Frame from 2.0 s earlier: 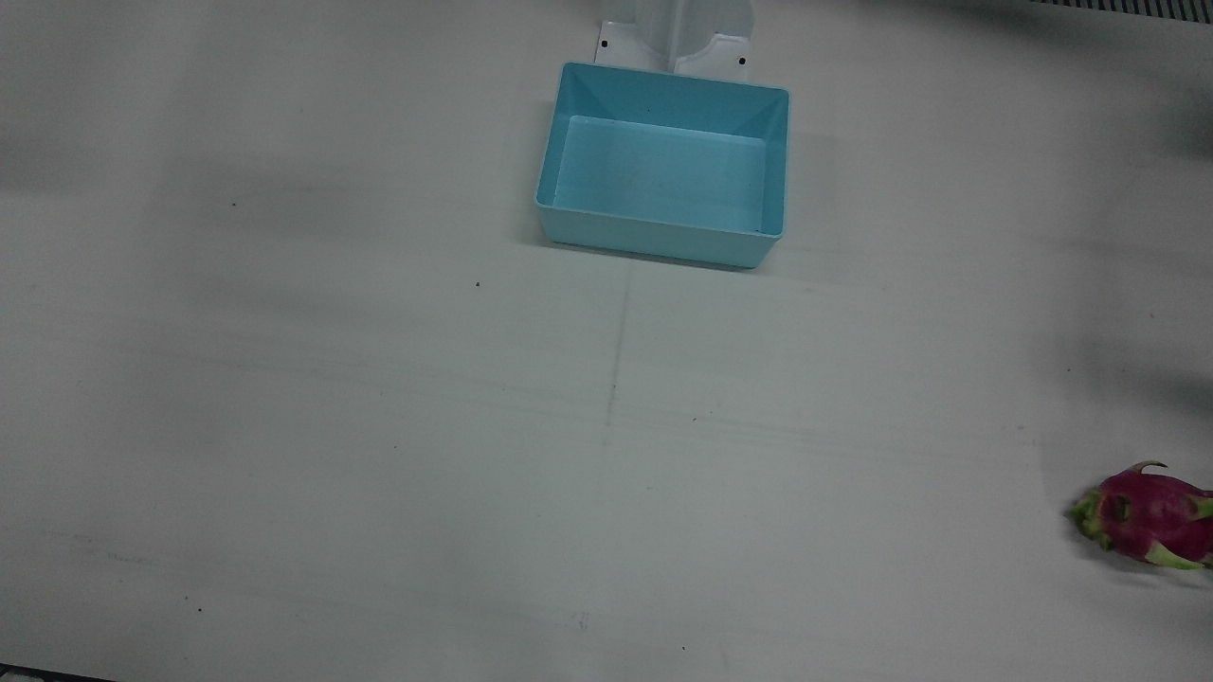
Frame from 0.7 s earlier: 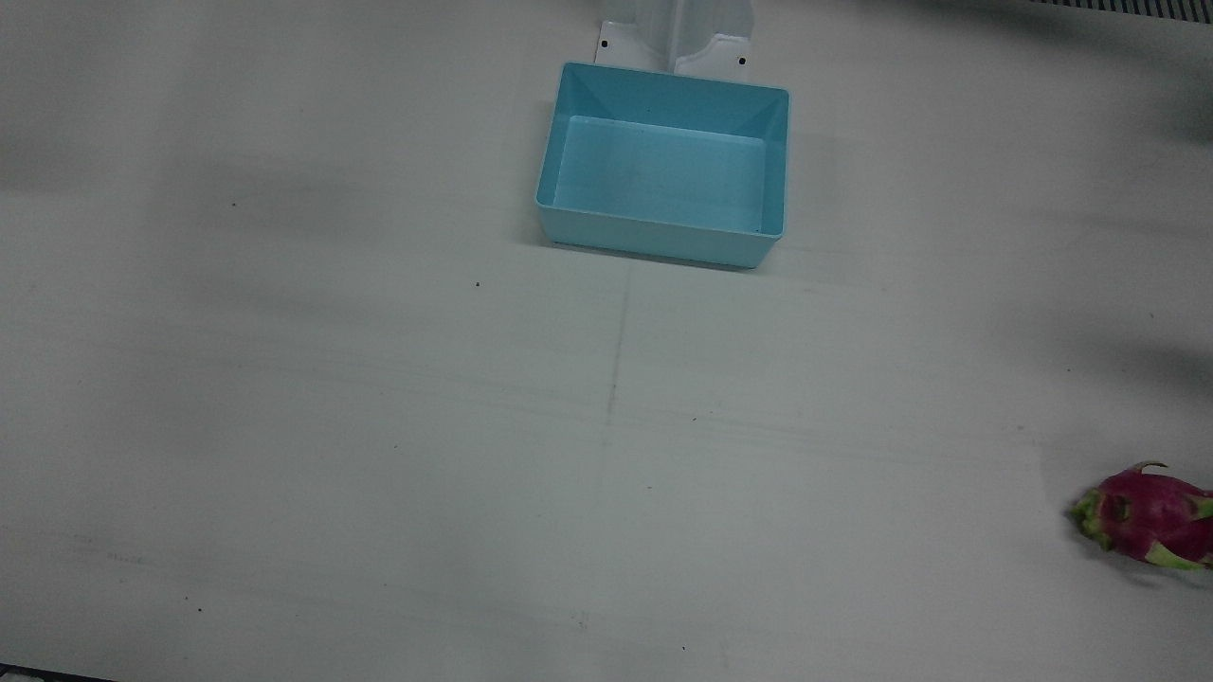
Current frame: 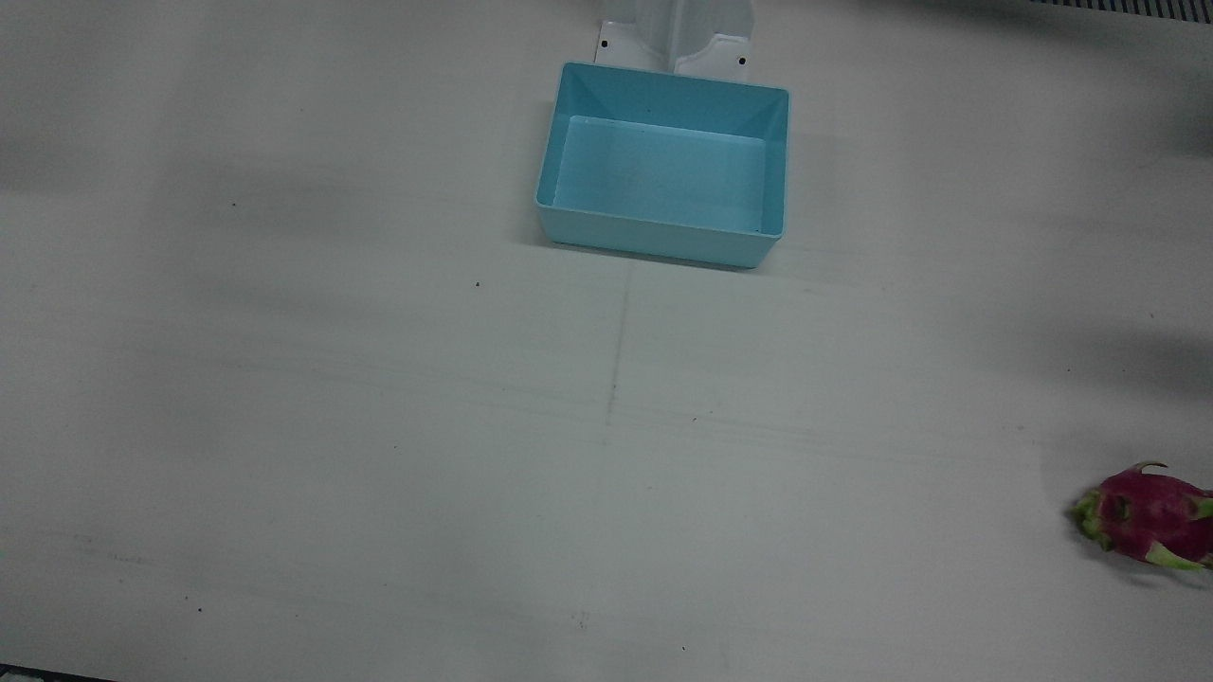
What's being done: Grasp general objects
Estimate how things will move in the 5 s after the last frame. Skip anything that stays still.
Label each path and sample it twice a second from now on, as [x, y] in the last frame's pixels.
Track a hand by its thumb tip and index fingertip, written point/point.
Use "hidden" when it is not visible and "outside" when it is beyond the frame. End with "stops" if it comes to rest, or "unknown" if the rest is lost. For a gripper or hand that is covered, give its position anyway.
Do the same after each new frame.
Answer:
white five-fingered robot hand: outside outside [1194, 388]/[1211, 574] [1170, 397]/[1194, 584] [1134, 410]/[1165, 599] [1098, 422]/[1135, 611] [1075, 421]/[1111, 603] [1088, 434]/[1145, 616] [1094, 449]/[1144, 596] [1100, 464]/[1143, 576] [1112, 472]/[1150, 559]

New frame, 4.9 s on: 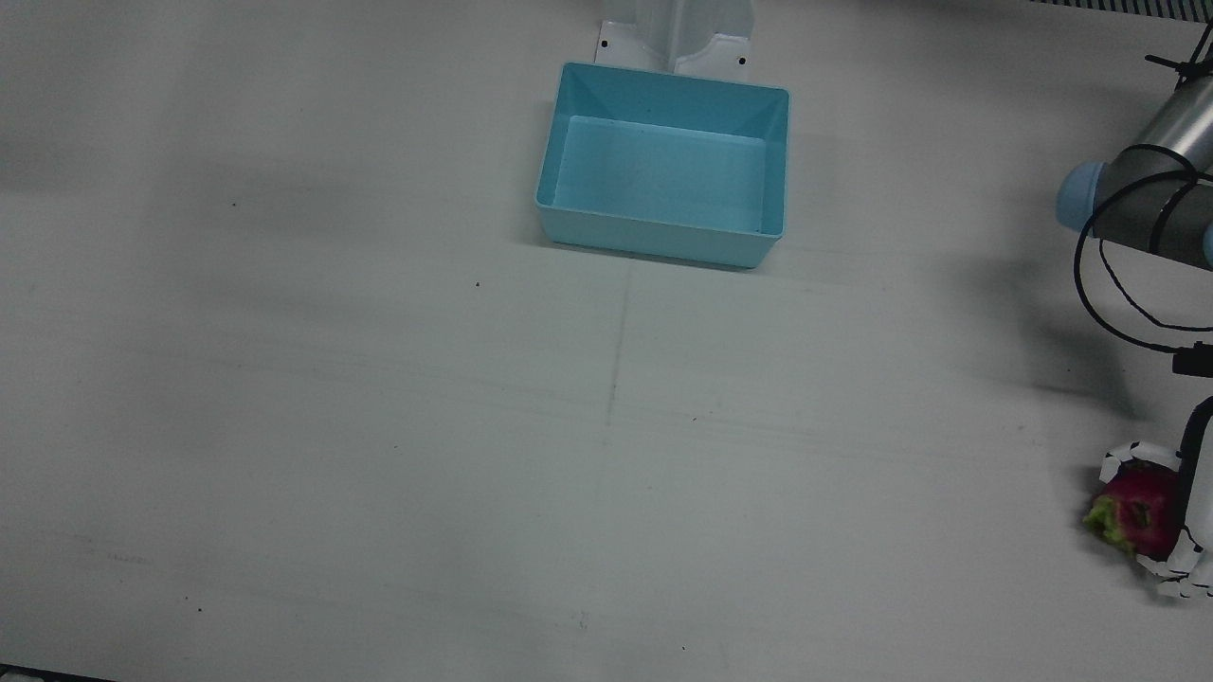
pink dragon fruit: [1166, 515] [1189, 501] [1207, 484] [1171, 433] [1058, 334] [944, 235] [850, 157] [785, 109] [734, 75] [696, 52] [679, 47]
white five-fingered robot hand: [1105, 475]/[1143, 561] [1143, 458]/[1180, 554] [1173, 435]/[1206, 544] [1141, 366]/[1138, 498] [1037, 262]/[1010, 381] [933, 159]/[882, 263] [847, 80]/[782, 172] [790, 37]/[722, 119] [743, 11]/[673, 77] [705, 1]/[633, 45] [689, 0]/[621, 37]

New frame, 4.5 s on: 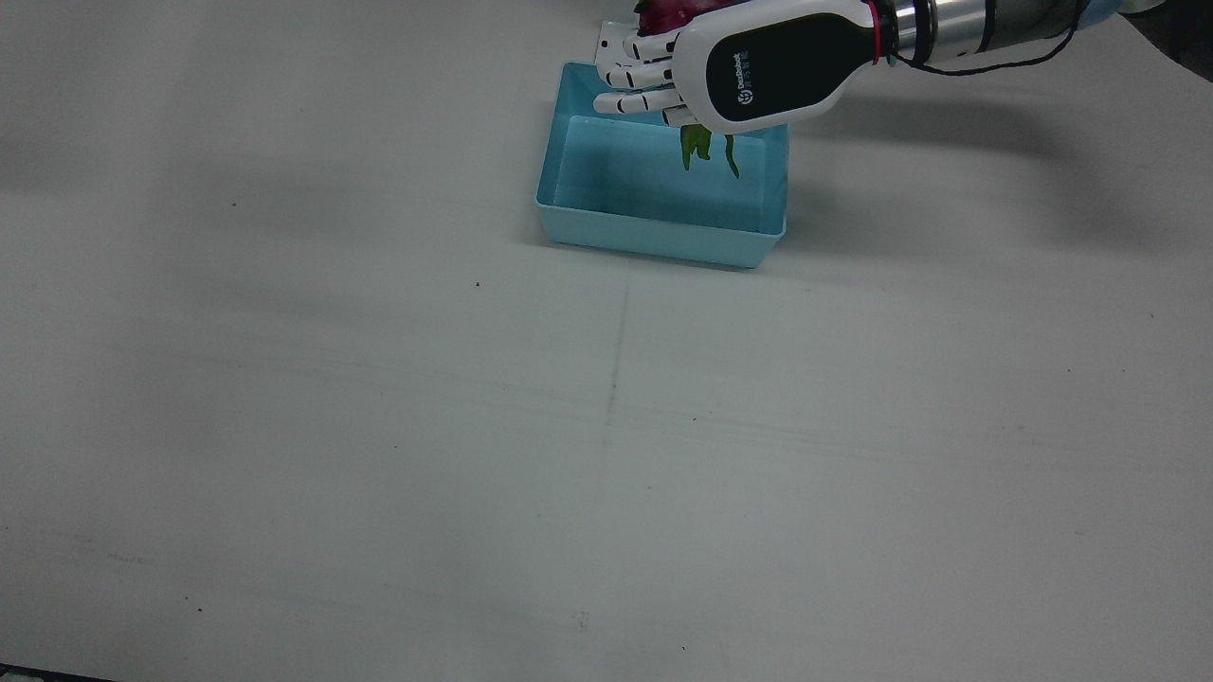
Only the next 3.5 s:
pink dragon fruit: [692, 49] [678, 47] [664, 44] [657, 44] [653, 44] [636, 76] [648, 109] [665, 140]
white five-fingered robot hand: [701, 0]/[629, 42] [687, 0]/[620, 36] [674, 0]/[611, 30] [666, 0]/[608, 27] [661, 0]/[607, 25] [661, 0]/[600, 21] [694, 0]/[612, 41] [732, 0]/[628, 65]

